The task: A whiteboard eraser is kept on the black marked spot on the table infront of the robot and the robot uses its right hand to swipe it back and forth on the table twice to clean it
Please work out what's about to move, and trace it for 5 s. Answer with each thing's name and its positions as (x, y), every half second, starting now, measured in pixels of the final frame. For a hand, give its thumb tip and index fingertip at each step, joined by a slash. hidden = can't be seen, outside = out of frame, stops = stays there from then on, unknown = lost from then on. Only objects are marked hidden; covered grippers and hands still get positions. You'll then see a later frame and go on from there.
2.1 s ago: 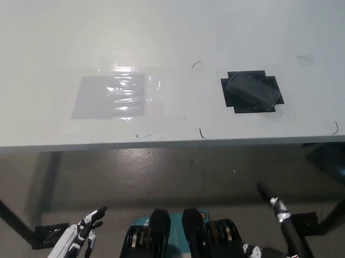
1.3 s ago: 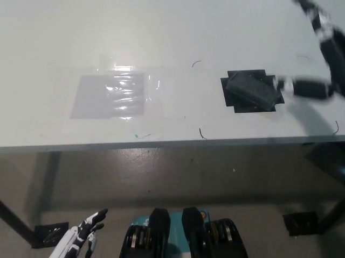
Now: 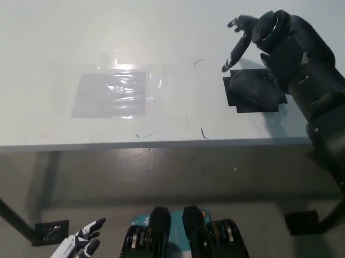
dark gray whiteboard eraser: (253, 91) (253, 91) (253, 91) (253, 91) (253, 91) (256, 86) (256, 83) (231, 90) (190, 101) (169, 107) (183, 103)
left robot hand: (99, 241)/(106, 218) (105, 246)/(108, 220) (105, 250)/(107, 224) (108, 249)/(109, 222) (112, 246)/(111, 219) (113, 244)/(111, 216) (112, 241)/(111, 212) (112, 239)/(110, 210) (111, 238)/(110, 209) (111, 239)/(110, 210) (111, 241)/(110, 212)
right robot hand: (223, 71)/(227, 26) (230, 96)/(230, 57) (249, 112)/(252, 72) (253, 115)/(258, 72) (249, 108)/(254, 69) (250, 96)/(253, 63) (250, 89)/(252, 62) (226, 94)/(227, 71) (187, 105)/(188, 83) (170, 109)/(168, 88) (185, 106)/(181, 82)

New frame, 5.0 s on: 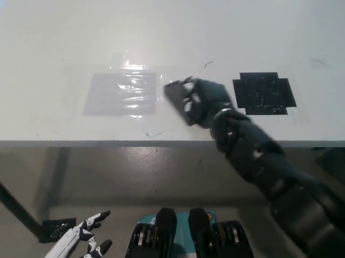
dark gray whiteboard eraser: (183, 103) (327, 90) hidden (262, 93) (212, 97) (220, 95) (229, 95) (225, 97) stops
left robot hand: (111, 241)/(110, 212) (107, 242)/(107, 213) (104, 244)/(102, 216) (105, 244)/(103, 216) (105, 245)/(103, 217) (104, 248)/(103, 220) (104, 250)/(102, 223) (104, 250)/(102, 223) (103, 250)/(102, 225) stops
right robot hand: (185, 106)/(181, 82) (328, 96)/(331, 75) outside (268, 97)/(272, 84) (222, 99)/(223, 85) (230, 97)/(237, 72) (235, 78)/(256, 30) (227, 41)/(259, 4) (231, 105)/(262, 68) (236, 232)/(253, 182) (241, 257)/(256, 205)

